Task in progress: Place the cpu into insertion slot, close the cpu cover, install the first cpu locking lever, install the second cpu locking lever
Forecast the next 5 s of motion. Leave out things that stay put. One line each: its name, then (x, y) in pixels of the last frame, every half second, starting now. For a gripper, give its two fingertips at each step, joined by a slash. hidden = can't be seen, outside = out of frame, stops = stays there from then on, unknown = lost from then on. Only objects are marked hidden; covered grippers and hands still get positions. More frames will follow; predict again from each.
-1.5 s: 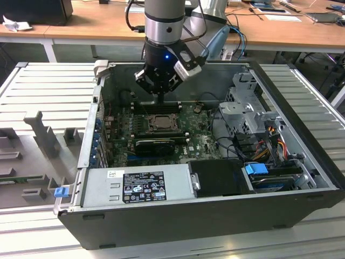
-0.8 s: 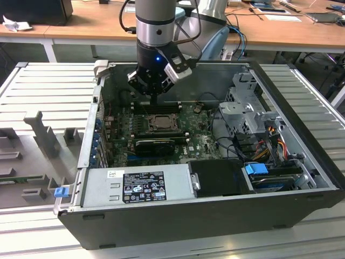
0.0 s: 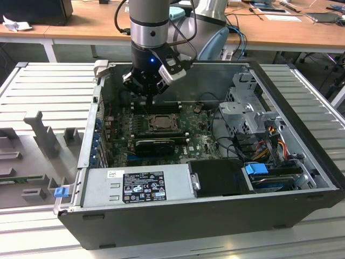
gripper: (149, 106)/(149, 106) (149, 106)/(149, 106) (146, 106)/(146, 106) (142, 107)/(142, 107) (138, 107)/(137, 107) (136, 108)/(135, 108) (135, 107)/(135, 107) (135, 105)/(135, 105) (139, 103)/(138, 103) (144, 103)/(144, 103) (146, 103)/(145, 103)

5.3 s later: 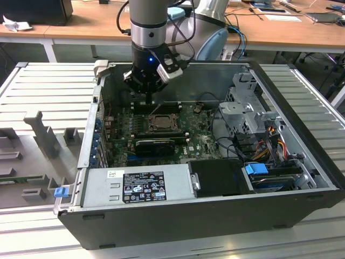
gripper: (148, 103)/(148, 103) (152, 104)/(152, 104) (157, 104)/(157, 104) (163, 104)/(163, 104) (168, 104)/(167, 104) (171, 104)/(171, 104) (168, 105)/(168, 105) (165, 104)/(164, 104) stops

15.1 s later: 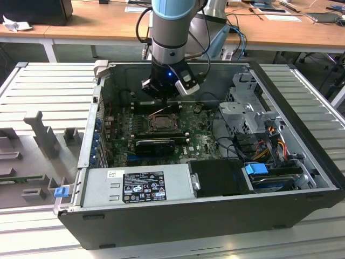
gripper: (163, 106)/(163, 106) (164, 108)/(164, 108) (166, 109)/(166, 109) (166, 110)/(166, 110) (167, 111)/(167, 111) stops

